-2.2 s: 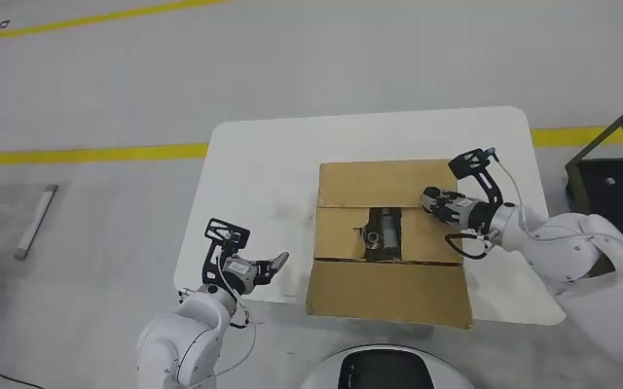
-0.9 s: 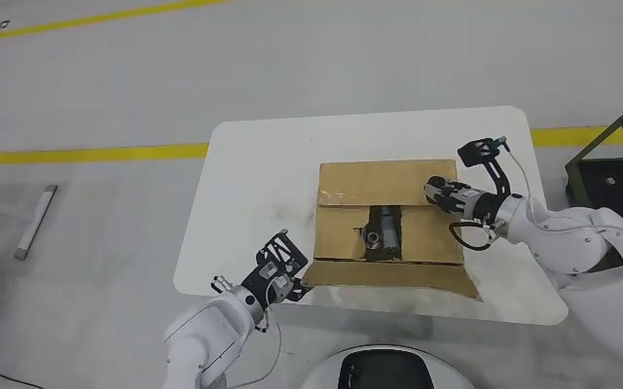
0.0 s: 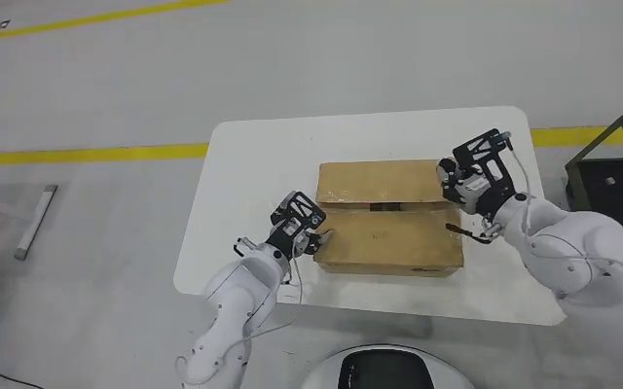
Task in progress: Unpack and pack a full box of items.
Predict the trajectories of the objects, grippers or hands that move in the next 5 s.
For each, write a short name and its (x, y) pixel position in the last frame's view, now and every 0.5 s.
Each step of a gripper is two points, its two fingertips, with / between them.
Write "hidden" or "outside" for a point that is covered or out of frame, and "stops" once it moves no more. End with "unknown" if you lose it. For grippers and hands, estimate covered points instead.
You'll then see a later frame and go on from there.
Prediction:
robot's left gripper: (287, 192)/(332, 235) (281, 192)/(328, 234) (278, 196)/(326, 235) (270, 188)/(320, 227) (257, 185)/(308, 225) (244, 207)/(292, 238) (264, 205)/(306, 236) (273, 194)/(317, 222) (268, 183)/(316, 210) (259, 176)/(311, 200) (263, 160)/(319, 185)
robot's right gripper: (435, 168)/(436, 168) (404, 191)/(404, 191) (401, 188)/(401, 188) (397, 198)/(398, 197) (397, 197)/(398, 197) (400, 199)/(400, 199) (402, 199)/(402, 199) (400, 202)/(400, 201) (401, 200)/(402, 199) (401, 196)/(402, 196) (403, 191)/(404, 191)

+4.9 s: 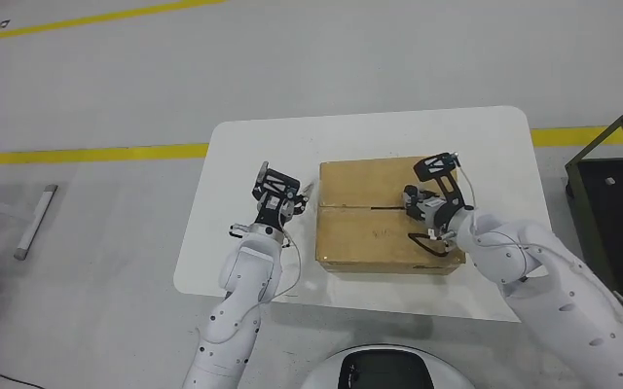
robot's left gripper: (260, 163)/(315, 188) (291, 149)/(346, 182) (350, 149)/(397, 195) (401, 153)/(441, 207) (387, 147)/(429, 198) (259, 171)/(318, 198) (178, 219)/(247, 227) (184, 224)/(251, 234) stops
robot's right gripper: (401, 195)/(401, 195) (435, 171)/(435, 171) (494, 164)/(494, 164) (529, 178)/(530, 178) (523, 180)/(523, 180) (469, 172)/(470, 172) (353, 202)/(353, 201) (324, 198)/(325, 197) (339, 199)/(340, 198) (363, 191)/(364, 191) (379, 192)/(380, 192)

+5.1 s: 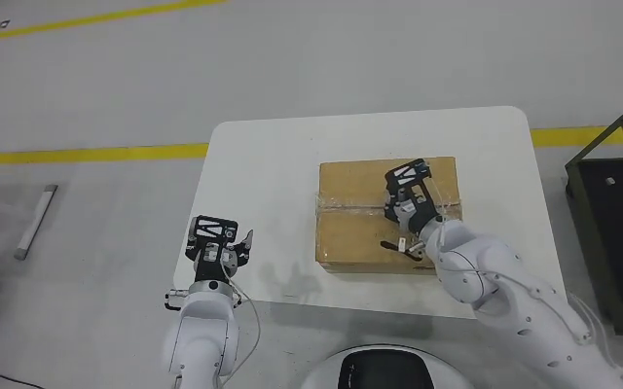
robot's left gripper: (188, 223)/(254, 234) (188, 223)/(254, 234) (188, 223)/(254, 234) (188, 223)/(254, 234) (188, 223)/(254, 234) (188, 223)/(254, 234) (188, 223)/(254, 234) (188, 223)/(254, 234) (195, 216)/(263, 228) (220, 200)/(292, 217) (230, 201)/(299, 221)
robot's right gripper: (384, 191)/(384, 191) (411, 190)/(411, 190) (437, 192)/(437, 192) (400, 180)/(400, 179) (346, 202)/(346, 202) (383, 198)/(383, 197) (420, 193)/(421, 193) (423, 183)/(423, 183) (463, 167)/(464, 167) (546, 175)/(546, 175) (559, 194)/(559, 194)

